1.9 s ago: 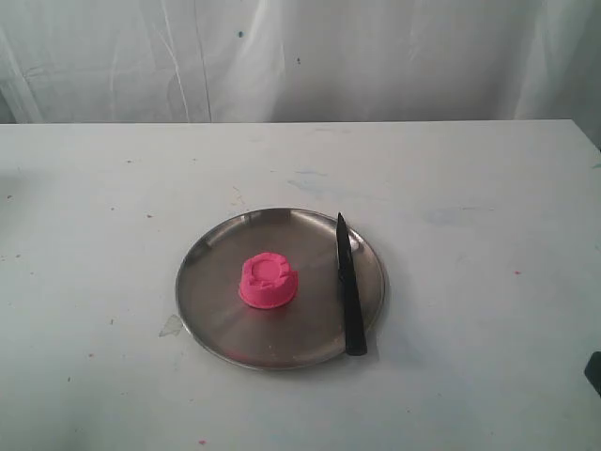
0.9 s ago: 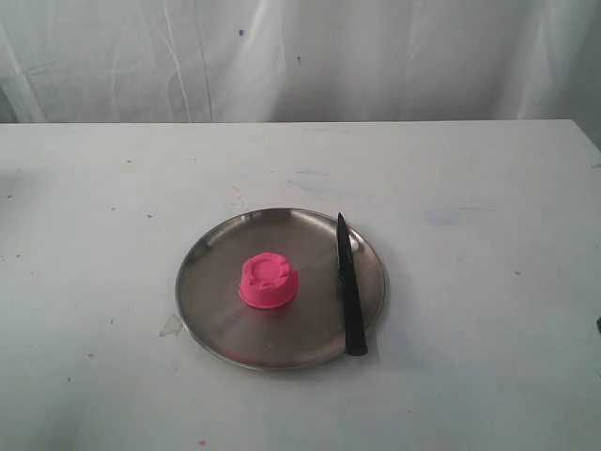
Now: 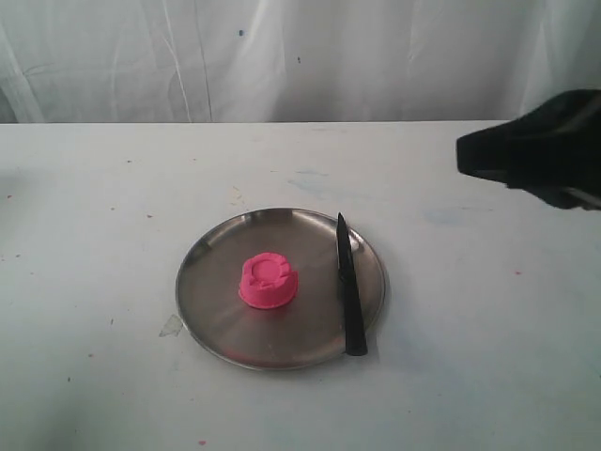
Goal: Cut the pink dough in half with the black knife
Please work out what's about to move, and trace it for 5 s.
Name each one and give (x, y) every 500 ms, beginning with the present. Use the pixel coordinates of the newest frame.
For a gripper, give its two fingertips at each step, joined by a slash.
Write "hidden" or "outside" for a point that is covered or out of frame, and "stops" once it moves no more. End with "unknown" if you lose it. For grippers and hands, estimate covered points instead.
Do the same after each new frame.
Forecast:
robot's right gripper: (452, 158)/(468, 156) (392, 205)/(428, 199) (384, 226)/(406, 242) (361, 251)/(381, 267) (348, 274)/(369, 286) (344, 283)/(368, 293) (332, 299)/(356, 308) (328, 307)/(354, 317) (327, 308)/(353, 321) (335, 314)/(348, 320) (334, 312)/(346, 317)

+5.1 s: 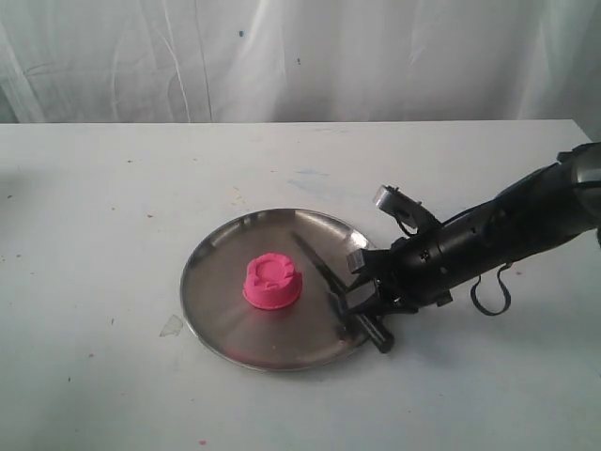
black knife: (342, 296) (331, 297) (329, 294) (330, 293) (330, 293) (330, 293) (328, 292) (326, 290) (331, 251) (344, 204) (345, 243)
robot's right gripper: (337, 310)/(348, 314) (341, 270)/(352, 273) (341, 275)/(371, 273) (337, 302)/(363, 299) (333, 308)/(359, 304) (322, 318)/(347, 315) (334, 319)/(348, 317) (337, 317)/(347, 316) (339, 285)/(349, 284) (358, 233)/(369, 227) (362, 274)/(374, 265)

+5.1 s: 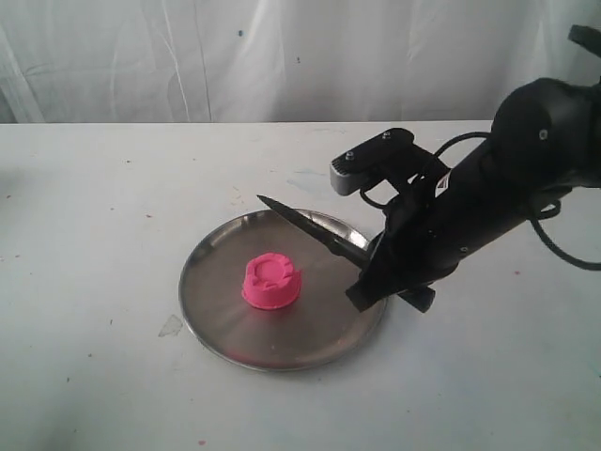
black knife: (346, 251) (345, 258) (351, 283) (338, 273) (344, 278) (345, 279) (346, 279) (346, 272) (353, 269) (341, 263) (319, 269)
robot's left gripper: outside outside outside outside outside outside outside (70, 140)/(72, 138) (125, 24)/(127, 21) (143, 127)/(145, 125) (161, 160)/(163, 158)
robot's right gripper: (365, 285)/(377, 275) (361, 280)/(375, 268) (369, 318)/(383, 305) (359, 310)/(373, 297) (366, 316)/(380, 303) (367, 318)/(381, 305) (367, 318)/(381, 305) (367, 316)/(381, 303) (377, 312)/(391, 299) (363, 294)/(377, 281) (337, 302)/(350, 290)

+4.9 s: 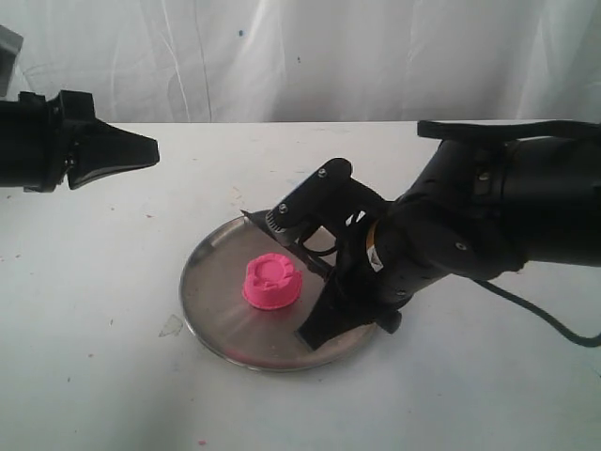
black knife: (321, 269) (309, 271) (307, 276) (308, 283) (308, 288) (309, 296) (305, 294) (305, 295) (306, 299) stops
robot's left gripper: (154, 155)/(156, 153) (180, 164)/(181, 162) (200, 194)/(201, 192) (197, 195)/(199, 193) (197, 194)/(198, 193) (196, 195)/(198, 194) (212, 205)/(213, 204) (231, 217)/(233, 216) (234, 232)/(236, 231) (235, 230)/(236, 229) (246, 232)/(248, 231)
robot's right gripper: (342, 303)/(355, 291) (326, 300)/(338, 287) (331, 298)/(343, 286) (327, 311)/(339, 300) (326, 318)/(338, 307) (329, 330)/(341, 319) (323, 326)/(335, 314) (322, 324)/(334, 313) (325, 334)/(337, 324) stops

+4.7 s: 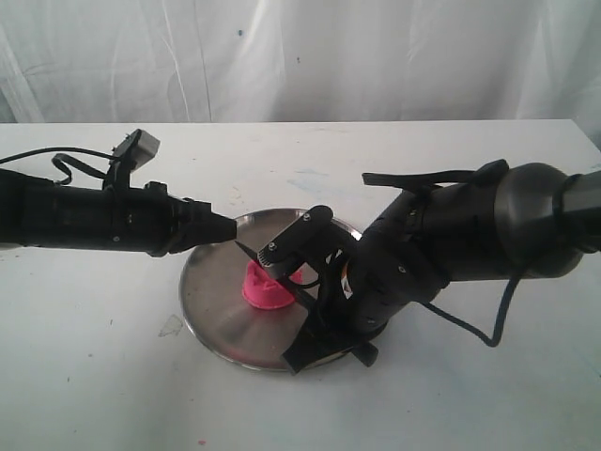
robot's left gripper: (236, 233)/(238, 232) (249, 237)/(251, 236) (252, 232)/(253, 231) (252, 241)/(254, 240) (252, 242)/(254, 241) (253, 256)/(254, 255) (231, 225)/(232, 223) (256, 222)/(257, 220) (267, 239)/(268, 237) stops

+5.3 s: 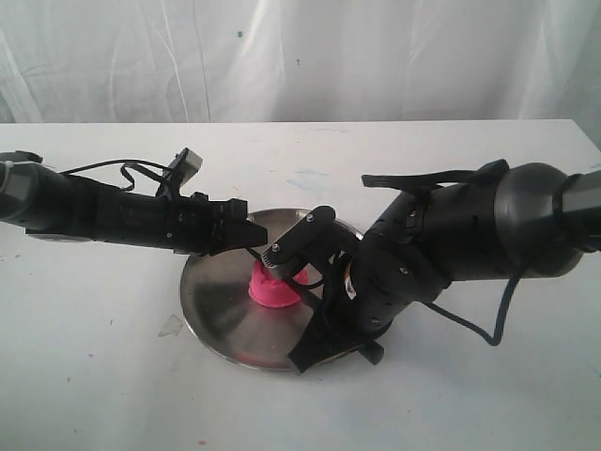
robot's left gripper: (268, 241)/(270, 240) (267, 243)/(268, 242) (268, 241)/(270, 240) (265, 244)/(267, 242) (265, 248)/(267, 246) (268, 247)/(270, 246) (267, 250)/(269, 249) (265, 251)/(267, 250) stops
robot's right gripper: (330, 336)/(342, 325) (328, 328)/(340, 317) (329, 343)/(340, 332) (325, 328)/(337, 318) (324, 323)/(335, 313) (327, 337)/(338, 327) (326, 336)/(337, 325) (323, 330)/(334, 320) (324, 337)/(335, 326) stops

